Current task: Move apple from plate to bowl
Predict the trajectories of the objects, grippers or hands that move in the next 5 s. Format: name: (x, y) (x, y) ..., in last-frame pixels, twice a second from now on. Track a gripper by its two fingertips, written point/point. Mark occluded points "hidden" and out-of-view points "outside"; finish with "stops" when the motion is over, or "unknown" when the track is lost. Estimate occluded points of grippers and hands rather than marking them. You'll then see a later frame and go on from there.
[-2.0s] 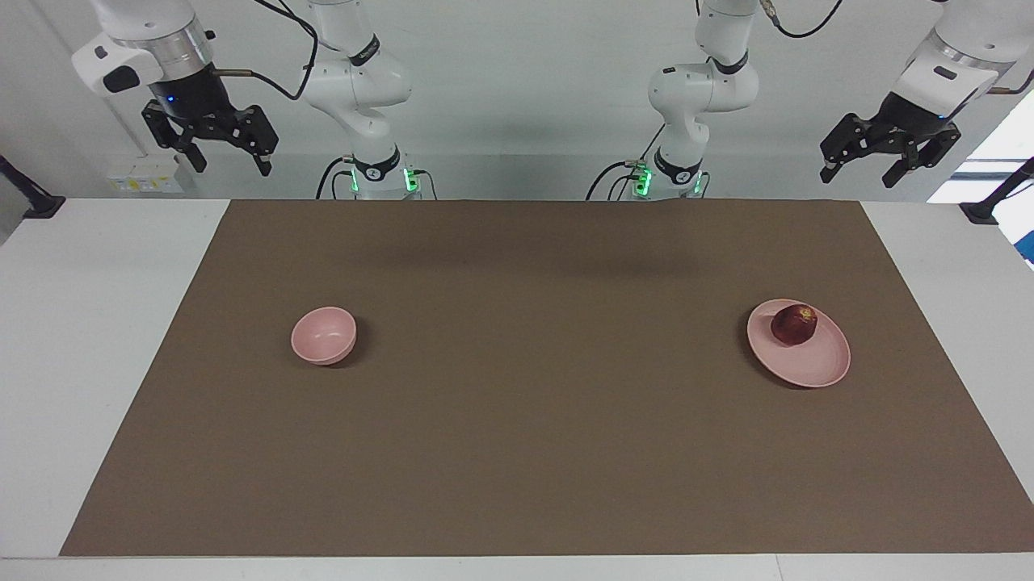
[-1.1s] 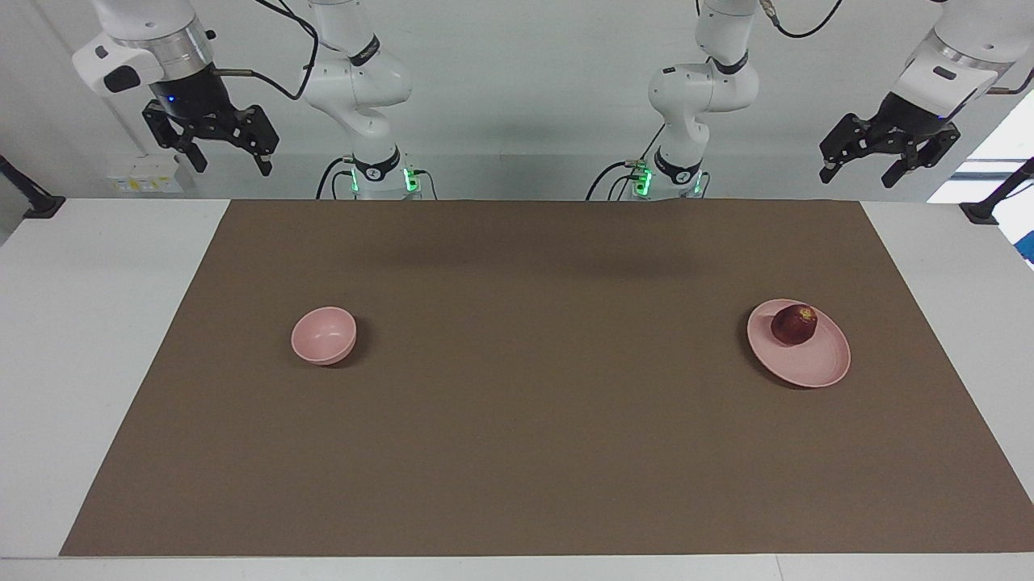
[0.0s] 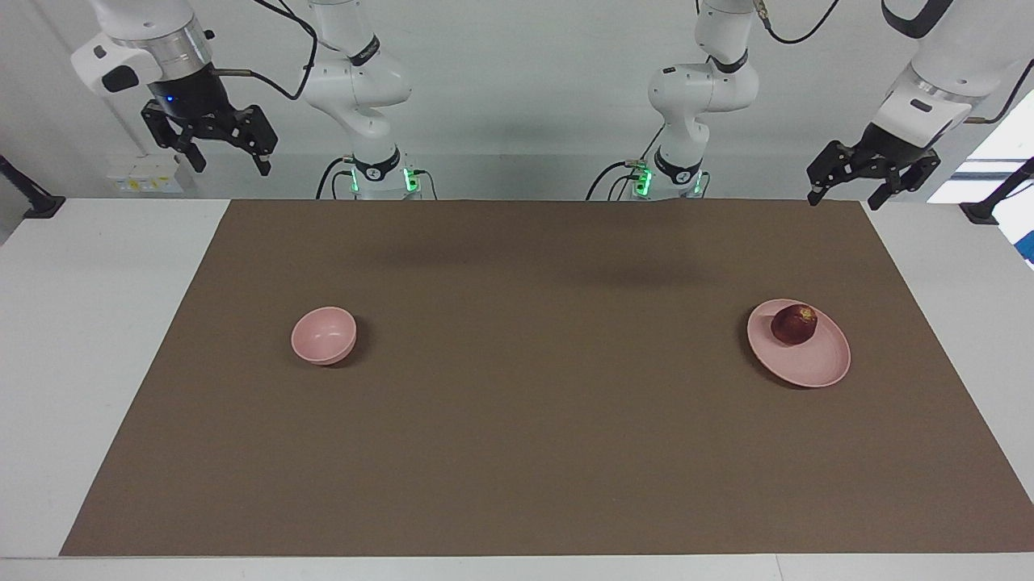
dark red apple: (793, 324) (793, 324) (793, 324) (793, 324) (793, 324) (795, 324) (801, 320) (733, 296) (651, 272) (588, 257) (554, 261)
robot's left gripper: (815, 200)/(872, 204) (803, 247)/(855, 249) (805, 275)/(855, 279) (798, 306)/(845, 309) (783, 321)/(828, 324) (782, 323)/(815, 325) (788, 319)/(822, 322) (736, 283)/(765, 291) (637, 266)/(664, 274) (583, 248)/(605, 259) (549, 252)/(568, 262)
robot's right gripper: (204, 167)/(264, 171) (204, 167)/(264, 171) (204, 167)/(264, 171) (204, 167)/(264, 171) (204, 167)/(264, 171) (203, 167)/(264, 171) (203, 167)/(264, 171) (222, 172)/(280, 172) (309, 204)/(358, 206) (386, 228)/(422, 239) (432, 236)/(457, 257)

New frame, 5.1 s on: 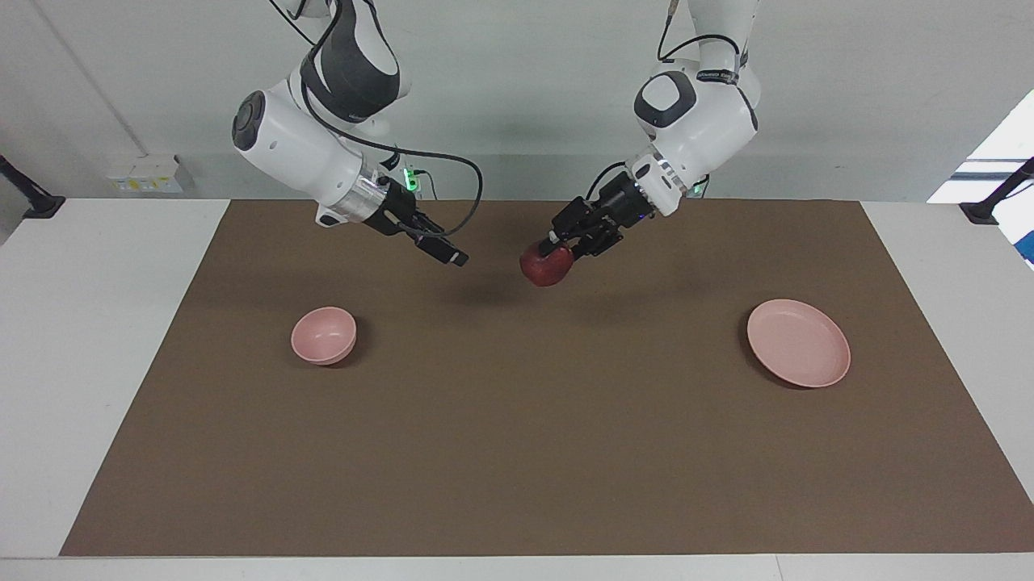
dark red apple: (546, 263) (528, 257) (525, 255) (523, 255) (523, 255) (524, 255) (525, 255) (501, 266) (422, 279) (346, 300) (318, 329)
robot's left gripper: (542, 251)/(561, 262) (525, 245)/(543, 257) (520, 242)/(538, 254) (520, 242)/(538, 254) (520, 243)/(538, 255) (520, 244)/(539, 255) (524, 241)/(546, 256) (528, 239)/(558, 254) (605, 258)/(644, 266) (683, 270)/(729, 276) (753, 230)/(809, 236)
robot's right gripper: (441, 236)/(463, 260) (467, 235)/(478, 268) (495, 240)/(507, 273) (515, 238)/(529, 269) (517, 240)/(531, 272) (522, 245)/(534, 271) (519, 248)/(530, 274) (489, 259)/(503, 283) (408, 278)/(436, 291) (315, 314)/(350, 316) (301, 337)/(337, 337)

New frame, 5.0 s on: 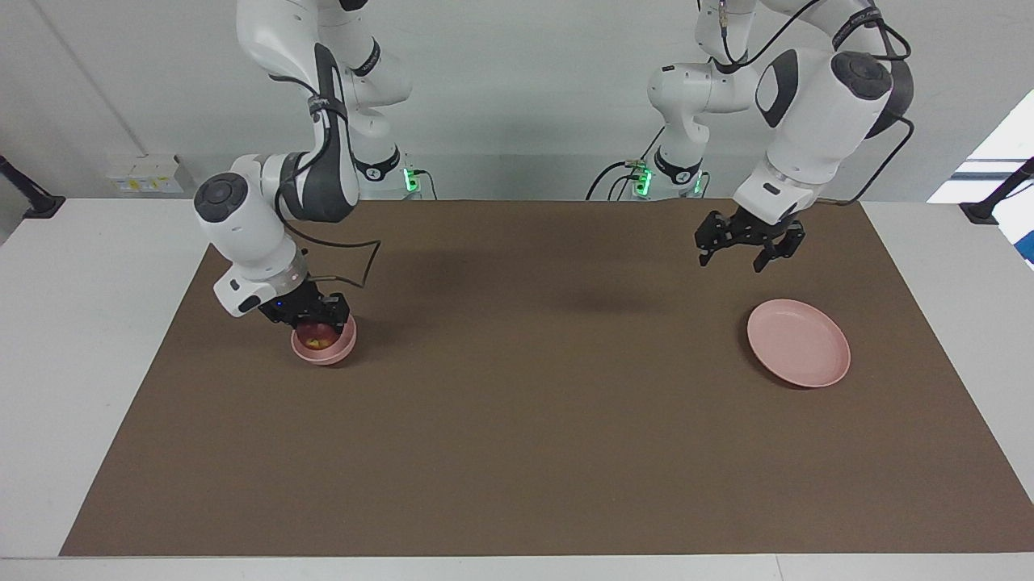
robot's left gripper: (751, 231)/(807, 238) (806, 181)/(868, 188) (811, 170)/(873, 177) (809, 162)/(869, 169) stops
robot's right gripper: (301, 337)/(337, 337) (304, 339)/(339, 339) (305, 342)/(341, 342) (307, 335)/(342, 335) (308, 334)/(343, 335) (305, 331)/(345, 332) (296, 335)/(342, 335) (267, 292)/(320, 292) (234, 215)/(292, 215) (212, 166)/(274, 166) (211, 162)/(272, 163)

